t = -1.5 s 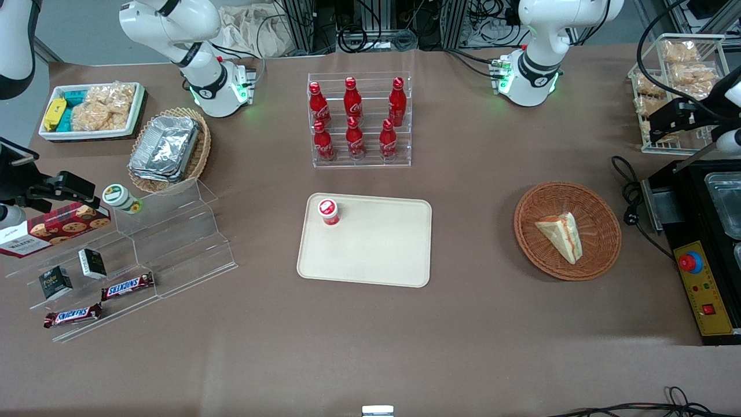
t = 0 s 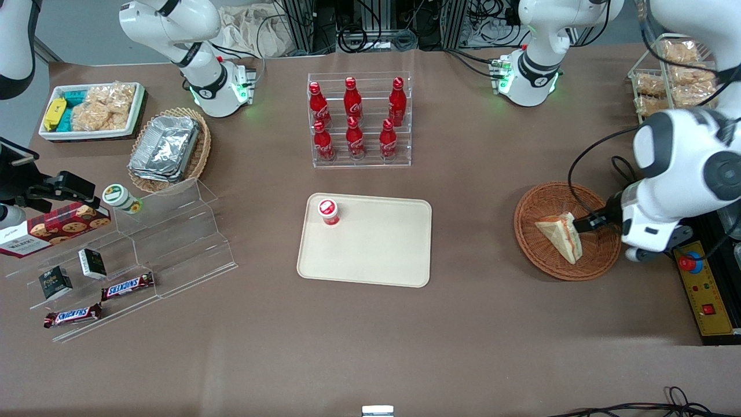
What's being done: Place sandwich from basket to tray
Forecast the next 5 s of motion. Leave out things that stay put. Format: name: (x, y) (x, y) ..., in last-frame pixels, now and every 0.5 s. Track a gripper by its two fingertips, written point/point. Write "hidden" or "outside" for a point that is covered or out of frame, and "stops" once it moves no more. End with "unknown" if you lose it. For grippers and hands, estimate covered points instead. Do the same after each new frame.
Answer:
triangular sandwich: (562, 236) (562, 236) (563, 236) (564, 235) (527, 224) (481, 216) (426, 240) hidden hidden hidden (406, 242)
gripper: (580, 230)/(611, 213) (561, 242)/(586, 225) (558, 246)/(574, 233) (566, 240)/(572, 235) (543, 221)/(553, 216) (475, 209)/(486, 206) (420, 234)/(431, 232) (404, 246)/(414, 245) (398, 244)/(414, 243) (396, 257)/(431, 248) (483, 239)/(521, 221)

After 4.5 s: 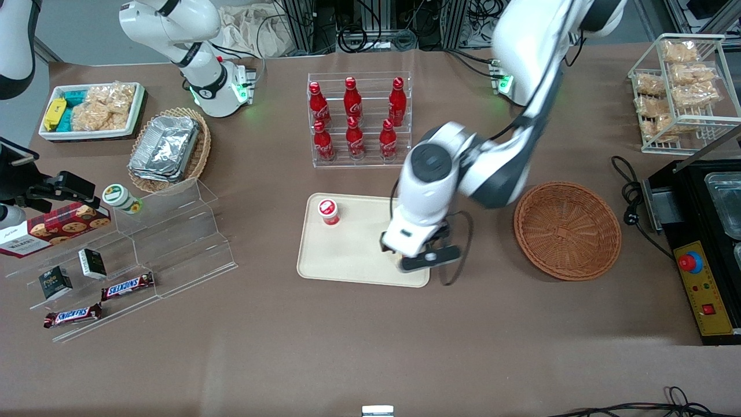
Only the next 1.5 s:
gripper: (395, 257)/(429, 249) (479, 240)/(518, 222) (553, 208)/(597, 196) (629, 162)/(678, 153)

